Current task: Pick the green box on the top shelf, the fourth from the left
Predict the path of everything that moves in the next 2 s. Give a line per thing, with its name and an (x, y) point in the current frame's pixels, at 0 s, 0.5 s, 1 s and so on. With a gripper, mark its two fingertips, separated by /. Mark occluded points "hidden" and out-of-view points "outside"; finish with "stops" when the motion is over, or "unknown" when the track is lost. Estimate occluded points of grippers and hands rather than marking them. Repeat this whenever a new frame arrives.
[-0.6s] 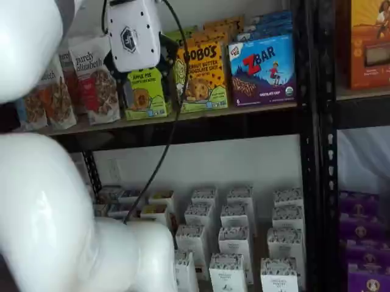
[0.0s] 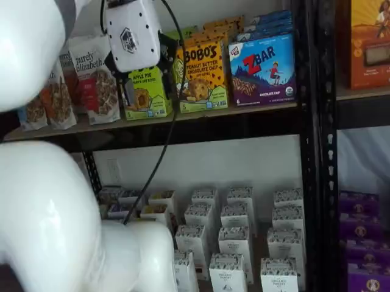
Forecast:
white gripper with black fingers: (130, 105)/(169, 99) (126, 99)/(161, 94) (122, 90)/(156, 85) (118, 81)/(151, 75) (115, 74)/(147, 68)

